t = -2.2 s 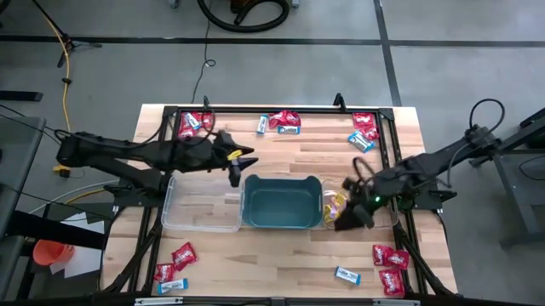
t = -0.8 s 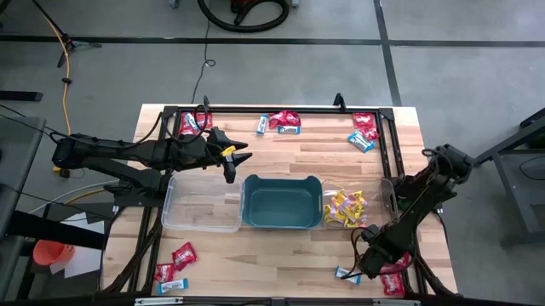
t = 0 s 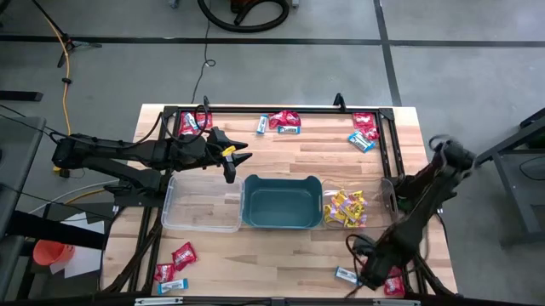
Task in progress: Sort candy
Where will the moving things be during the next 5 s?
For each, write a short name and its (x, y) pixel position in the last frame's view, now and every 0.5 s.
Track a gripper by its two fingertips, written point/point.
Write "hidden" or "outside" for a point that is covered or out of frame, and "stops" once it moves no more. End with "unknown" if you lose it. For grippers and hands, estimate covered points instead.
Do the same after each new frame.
red candy packet: hidden (329, 227) (250, 198) (225, 197) (222, 199) (224, 201) stops
robot's left gripper: (248, 145)/(252, 153) (250, 147)/(253, 154) (251, 142)/(254, 149) (245, 130)/(247, 138) (229, 121)/(231, 130) (223, 117)/(226, 125) (223, 118)/(227, 127) (224, 119)/(228, 129) (225, 111)/(231, 118) (197, 118)/(205, 121) (188, 130)/(197, 131)
robot's right gripper: (374, 269)/(375, 267) (328, 227)/(328, 227) (248, 200)/(248, 199) (224, 196)/(224, 193) (222, 203)/(225, 188) (236, 194)/(236, 177) (244, 180)/(245, 162) (284, 155)/(290, 138) (306, 167)/(315, 155) (305, 154)/(313, 143) (304, 148)/(313, 139)

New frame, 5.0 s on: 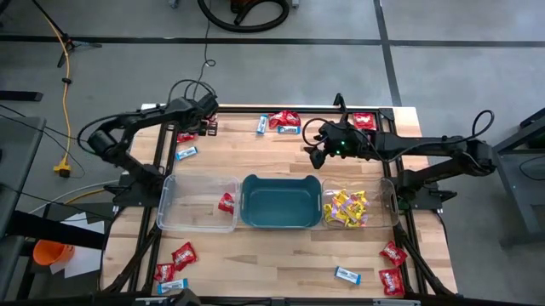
red candy packet: (186, 132) (186, 132) (186, 134) (204, 142) (218, 154) (211, 187) (207, 214) (211, 218) stops
robot's left gripper: (188, 130)/(197, 131) (185, 130)/(193, 130) (187, 134)/(193, 133) (191, 129)/(191, 129) (216, 160)/(216, 160) (207, 214)/(207, 214) (202, 206)/(202, 212) (206, 196)/(206, 208) (215, 151)/(221, 162) stops
robot's right gripper: (304, 148)/(313, 139) (304, 146)/(314, 137) (304, 146)/(314, 137) (304, 146)/(314, 136) (305, 132)/(315, 122) (294, 134)/(301, 126) (294, 132)/(301, 126) (325, 143)/(339, 141) (356, 122)/(370, 125) (365, 128)/(377, 134) (362, 134)/(373, 140)

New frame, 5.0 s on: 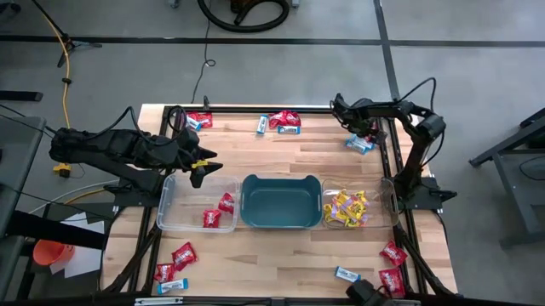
red candy packet: (369, 136) hidden hidden (245, 161) (237, 182) (222, 218) stops
robot's left gripper: (217, 155)/(222, 164) (217, 158)/(221, 168) (214, 140)/(217, 153) (201, 116)/(205, 129) (199, 115)/(203, 128) (198, 110)/(204, 121) (235, 153)/(238, 167) (214, 239)/(211, 256) (176, 274)/(179, 290) (175, 258)/(183, 269) (180, 258)/(187, 268)
robot's right gripper: (362, 134)/(373, 140) (371, 144)/(371, 144) (346, 122)/(346, 122) (273, 149)/(273, 149) (220, 192)/(220, 192) (231, 208)/(232, 195) (290, 188)/(292, 174) (316, 181)/(321, 172) (314, 184)/(319, 175) stops

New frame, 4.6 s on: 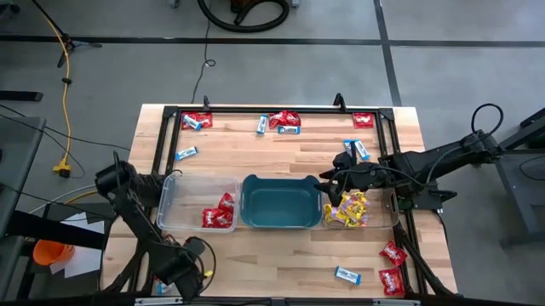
red candy packet: hidden hidden hidden (210, 201) (210, 208) (215, 210) (219, 211) (224, 212) stops
robot's left gripper: (177, 256)/(186, 267) (182, 262)/(187, 271) (207, 258)/(207, 258) (208, 199)/(208, 200) (203, 202)/(207, 212) (202, 188)/(210, 197) (213, 175)/(219, 182) (206, 131)/(215, 137) (205, 126)/(214, 132) (202, 122)/(212, 128) (200, 122)/(210, 127)
robot's right gripper: (314, 185)/(319, 176) (314, 185)/(319, 176) (314, 184)/(319, 175) (314, 184)/(319, 175) (313, 183)/(318, 175) (309, 177)/(314, 169) (303, 167)/(309, 162) (280, 118)/(290, 116) (290, 123)/(301, 121) (292, 123)/(302, 122) (302, 112)/(302, 112)

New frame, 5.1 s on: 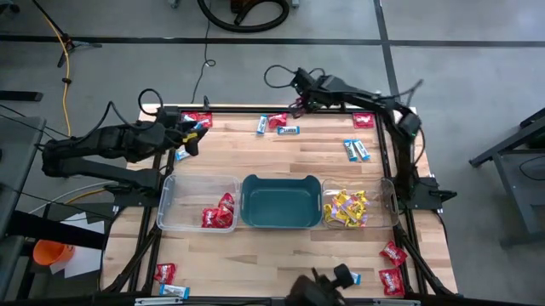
red candy packet: (298, 105) (267, 124) (213, 189) (214, 195) (214, 201) stops
robot's left gripper: (197, 122)/(207, 127) (193, 120)/(202, 125) (194, 120)/(203, 125) (197, 120)/(206, 125) (210, 132)/(219, 137) (218, 140)/(226, 147) (217, 137)/(225, 145) stops
robot's right gripper: (307, 107)/(308, 107) (272, 127)/(272, 126) (216, 188)/(216, 188) (224, 201)/(227, 188) (294, 210)/(295, 194) (359, 272)/(364, 259) (382, 265)/(386, 249) (392, 264)/(395, 248) (396, 264)/(396, 252) (383, 272)/(383, 271) (337, 244)/(337, 244)

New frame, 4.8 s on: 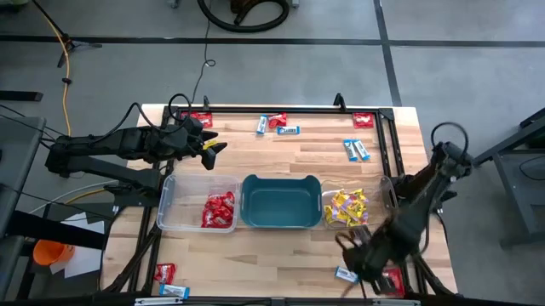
red candy packet: hidden (263, 198) (227, 191) (214, 196) (217, 198) (212, 200) stops
red candy packet: (204, 120) (204, 120) (204, 120) (204, 120) (204, 120) (204, 120) hidden (208, 124) (220, 135) (231, 145) (219, 172)
robot's left gripper: (218, 134)/(226, 142) (226, 127)/(233, 135) (230, 120)/(234, 129) (230, 121)/(234, 129) (229, 119)/(234, 129) (224, 125)/(229, 136) (224, 113)/(234, 119) (205, 118)/(217, 117) (205, 122)/(214, 122) (224, 119)/(224, 119) (206, 191)/(206, 191)
robot's right gripper: (362, 270)/(362, 269) (285, 213)/(285, 213) (225, 200)/(225, 199) (209, 205)/(209, 196) (217, 206)/(216, 191) (267, 167)/(268, 153) (313, 167)/(320, 156) (314, 172)/(320, 163) (313, 168)/(320, 159) (311, 165)/(317, 157) (306, 159)/(313, 154)

